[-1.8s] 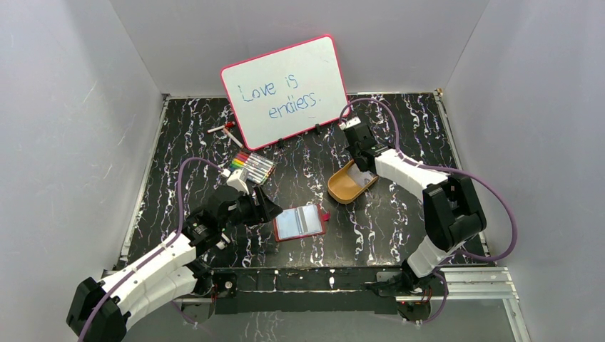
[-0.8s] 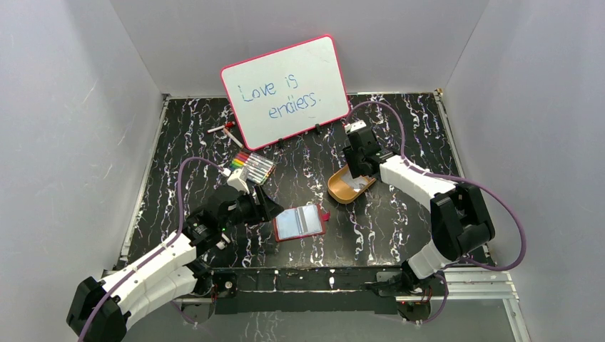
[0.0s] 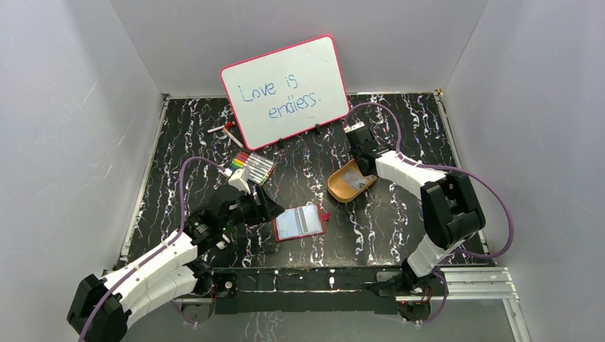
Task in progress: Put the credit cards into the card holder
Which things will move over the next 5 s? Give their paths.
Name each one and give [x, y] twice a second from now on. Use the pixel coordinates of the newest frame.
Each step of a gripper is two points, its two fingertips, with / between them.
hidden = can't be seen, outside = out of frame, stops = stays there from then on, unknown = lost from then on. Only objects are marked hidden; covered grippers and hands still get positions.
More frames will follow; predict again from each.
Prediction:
orange oval tray: [352, 180] [355, 177] [359, 174] [363, 172] stops
silver credit card: [354, 180] [358, 176] [362, 173] [359, 155] [334, 145] [310, 160] [306, 168] [303, 172] [302, 173] [308, 192] [307, 212]
robot's left gripper: [270, 211]/[283, 209] [270, 211]/[283, 209] [270, 211]/[283, 209] [269, 210]/[282, 208] [273, 181]/[287, 178] [293, 169]/[301, 170] [294, 165]/[299, 169] [300, 168]/[300, 168] [300, 168]/[300, 168] [273, 186]/[282, 186] [276, 217]/[280, 216]
robot's right gripper: [371, 169]/[376, 166] [374, 166]/[375, 166] [375, 164]/[375, 164] [374, 157]/[374, 157] [337, 148]/[337, 148] [321, 166]/[321, 166] [319, 170]/[319, 170] [314, 175]/[314, 175] [310, 176]/[310, 176] [316, 189]/[316, 189] [314, 216]/[314, 216]

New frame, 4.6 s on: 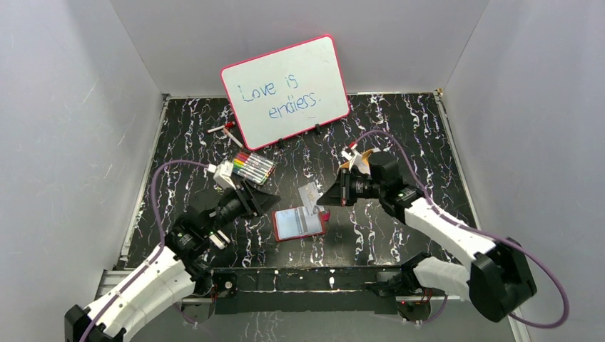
silver credit card: [310, 198] [306, 216] [304, 219] [302, 219] [300, 219] [298, 222] [297, 223] [294, 224] [292, 225] stops
robot's left gripper: [271, 199]/[280, 197] [277, 216]/[280, 215] [277, 222]/[279, 221] stops
robot's right gripper: [317, 201]/[317, 201] [312, 218]/[312, 218] [310, 221]/[310, 221] [306, 221]/[306, 221] [303, 220]/[303, 220] [298, 224]/[299, 225] [301, 224]/[303, 224] [299, 227]/[299, 227] [298, 225]/[300, 226] stops

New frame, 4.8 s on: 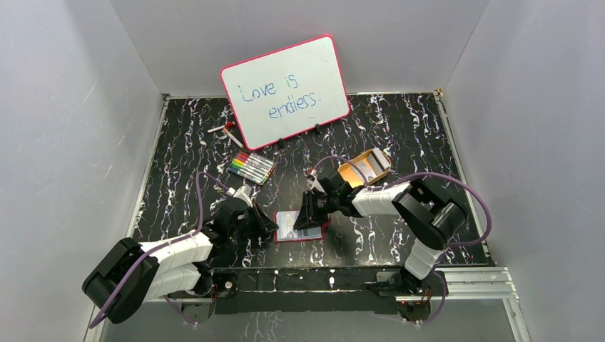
robot's left gripper: [277, 226]/[278, 225] [273, 219]/[275, 218] [280, 219]/[285, 217] [279, 222]/[283, 220] [280, 222]/[284, 221] [280, 223]/[284, 221] [278, 224]/[282, 222] [269, 219]/[274, 217] [265, 216]/[270, 214] [274, 217]/[280, 215] [270, 213]/[279, 210]
robot's right gripper: [294, 227]/[297, 227] [298, 217]/[302, 217] [312, 229]/[320, 230] [308, 227]/[317, 228] [305, 227]/[313, 228] [303, 225]/[306, 225] [290, 221]/[294, 221] [282, 224]/[288, 224] [287, 225]/[292, 225] [311, 197]/[318, 196] [373, 160]/[383, 164]

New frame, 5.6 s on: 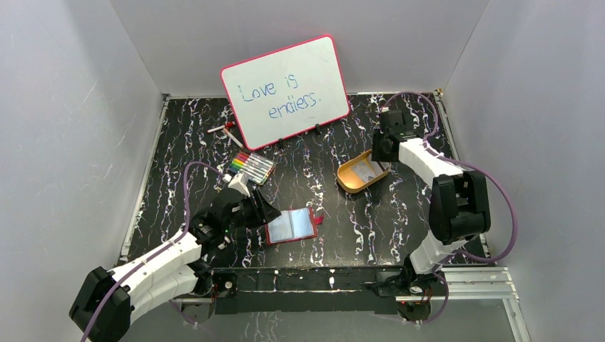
orange oval tray: [364, 171] [364, 171] [364, 171] [364, 171] [364, 171] [364, 171] [363, 172] [363, 172] [360, 175] [344, 182] [317, 188]
silver credit card: [377, 164] [373, 168] [372, 168] [372, 168] [372, 168] [372, 168] [372, 168] [372, 168] [372, 168] hidden [329, 188]
grey card with black stripe: [365, 171] [361, 173] [355, 176] [356, 176] [356, 176] [356, 176] [355, 176] [356, 176] [354, 179] [337, 186] [305, 190]
robot's left gripper: [271, 215]/[280, 212] [271, 216]/[280, 213] [271, 216]/[280, 213] [271, 216]/[280, 213] [271, 216]/[280, 213] [272, 216]/[280, 213] [279, 205]/[287, 203] [278, 206]/[287, 203] [279, 206]/[287, 203] [278, 203]/[287, 200] [276, 194]/[285, 192]
robot's right gripper: [377, 159]/[387, 159] [379, 163]/[392, 163] [356, 160]/[368, 159] [356, 171]/[370, 169] [366, 169]/[369, 168] [359, 171]/[374, 169] [357, 174]/[374, 172] [368, 169]/[369, 169] [356, 179]/[363, 179] [328, 188]/[333, 188] [292, 184]/[300, 185]

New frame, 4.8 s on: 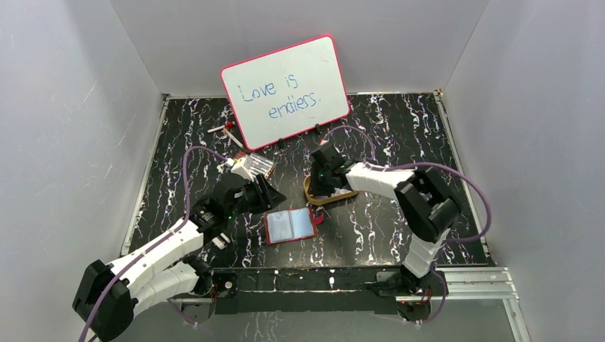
orange oval tray: [332, 187] [317, 188] stops
silver credit card: [341, 187] [329, 188] stops
grey card with black stripe: [323, 190] [305, 190] [305, 190] [305, 190] [305, 190] [305, 189] [305, 189] [307, 189] [314, 188] stops
robot's left gripper: [276, 200]/[285, 197] [276, 187]/[286, 185] [276, 187]/[287, 184] [278, 188]/[289, 185] [280, 188]/[288, 186] stops
robot's right gripper: [308, 192]/[313, 193] [295, 173]/[310, 173] [301, 178]/[323, 177] [303, 184]/[325, 181] [318, 182]/[323, 181] [320, 185]/[332, 183] [306, 190]/[328, 183] [307, 186]/[329, 180] [318, 185]/[341, 180] [333, 182]/[343, 181] [334, 183]/[345, 181]

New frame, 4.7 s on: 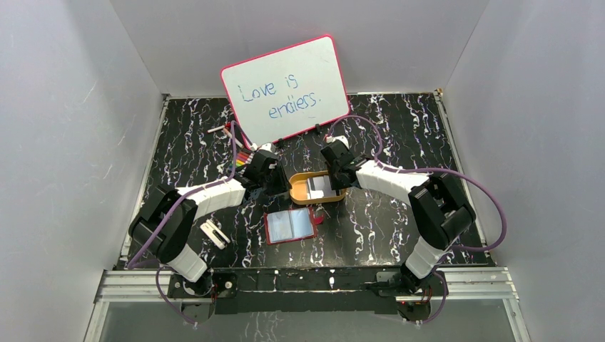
silver credit card: [328, 186] [327, 187] [327, 187] [328, 186] [331, 186] [334, 186] [336, 186] [337, 183] [329, 177] [306, 191] [298, 217]
robot's left gripper: [283, 188]/[289, 186] [283, 188]/[289, 186] [283, 188]/[289, 186] [283, 188]/[289, 186] [283, 188]/[289, 186] [283, 188]/[289, 186] [283, 188]/[289, 186] [281, 185]/[290, 182] [268, 162]/[285, 155] [257, 193]/[269, 189] [263, 227]/[270, 223]
robot's right gripper: [337, 184]/[343, 183] [331, 177]/[343, 175] [319, 186]/[335, 184] [326, 184]/[333, 184] [329, 181]/[331, 181] [341, 180]/[341, 180] [340, 180]/[340, 180] [342, 177]/[342, 177] [331, 158]/[331, 158] [309, 192]/[309, 192] [302, 211]/[302, 211]

